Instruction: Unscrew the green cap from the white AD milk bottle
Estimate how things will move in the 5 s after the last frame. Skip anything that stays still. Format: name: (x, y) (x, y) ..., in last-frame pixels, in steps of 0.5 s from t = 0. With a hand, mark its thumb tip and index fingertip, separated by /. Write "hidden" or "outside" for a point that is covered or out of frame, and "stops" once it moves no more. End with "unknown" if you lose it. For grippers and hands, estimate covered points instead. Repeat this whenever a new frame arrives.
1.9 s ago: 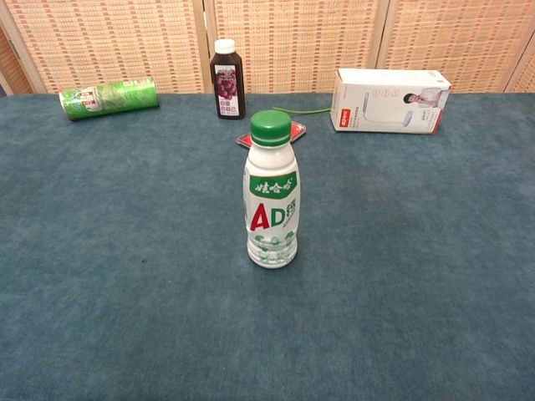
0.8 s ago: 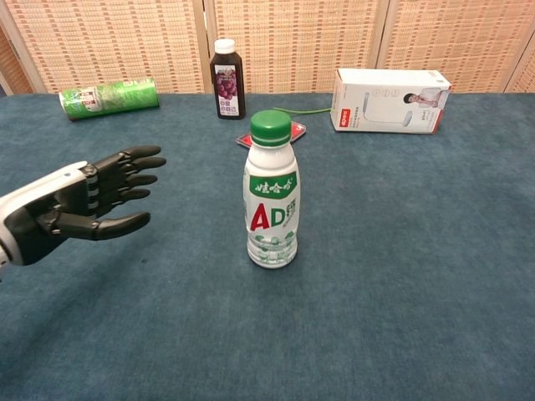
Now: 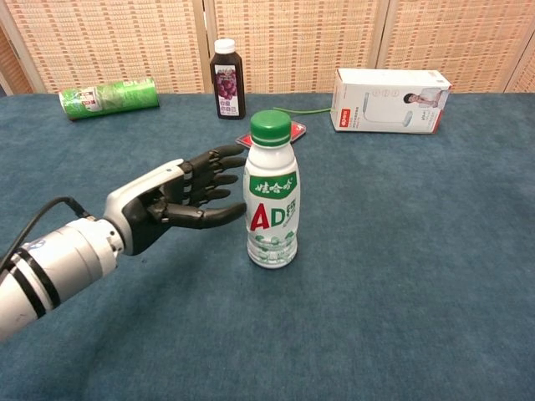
white AD milk bottle: (272, 199) (274, 199) (280, 198) (282, 197) (281, 195) (284, 194) (288, 197) (290, 199) (294, 202) (291, 200) (289, 199)
green bottle cap: (271, 126) (276, 127) (288, 126) (288, 122) (288, 119) (294, 119) (293, 123) (296, 127) (305, 132) (299, 129) (294, 127)
left robot hand: (246, 207)/(244, 149) (293, 212)/(284, 161) (308, 204)/(301, 163) (312, 197)/(302, 162) (311, 195)/(301, 160) (314, 195)/(304, 159) (318, 198)/(308, 163) (321, 203)/(311, 168) (325, 211)/(317, 175) (322, 211)/(314, 175) (320, 209)/(311, 175)
right robot hand: outside outside outside (425, 112)/(359, 72) (387, 133)/(323, 101) (356, 150)/(313, 124) (337, 148)/(301, 115) (333, 152)/(295, 118) (319, 155)/(278, 123) (342, 144)/(297, 110) (354, 151)/(308, 116)

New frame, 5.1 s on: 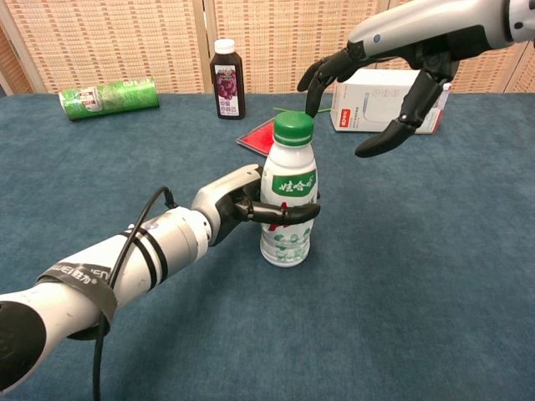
left robot hand: (319, 209)/(311, 175) (323, 215)/(313, 181) (325, 216)/(315, 184) (325, 218)/(315, 185) (323, 219)/(313, 186) stops
right robot hand: (355, 154)/(309, 118) (337, 154)/(299, 122) (324, 157)/(279, 121) (325, 149)/(273, 106) (341, 156)/(288, 111) (332, 156)/(281, 114) (319, 146)/(272, 102) (326, 141)/(286, 112) (317, 145)/(278, 116) (310, 140)/(282, 118) (305, 134)/(279, 109)

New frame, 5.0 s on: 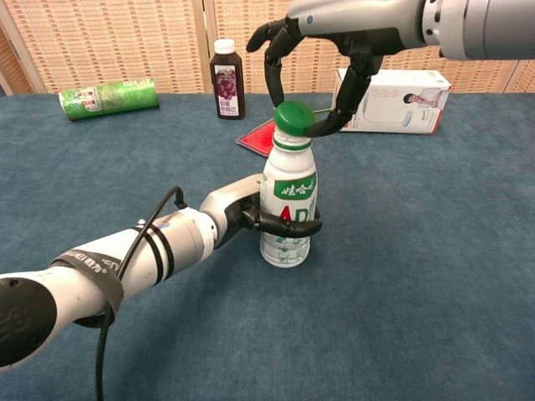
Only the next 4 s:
white AD milk bottle: (288, 198) (281, 195) (281, 192) (282, 190) (272, 190) (258, 191) stops
green bottle cap: (294, 119) (386, 121) (417, 181) (419, 261) stops
left robot hand: (322, 223)/(313, 189) (314, 224)/(306, 185) (309, 230)/(308, 192) (305, 232)/(301, 187) (297, 221)/(292, 170) (286, 201)/(282, 147) (262, 185)/(264, 122) (234, 173)/(243, 102) outside
right robot hand: (305, 134)/(279, 109) (396, 134)/(371, 111) (438, 136)/(392, 100) (445, 134)/(377, 74) (445, 129)/(374, 61) (444, 123)/(372, 53) (449, 118)/(376, 45) (461, 111)/(389, 35) outside

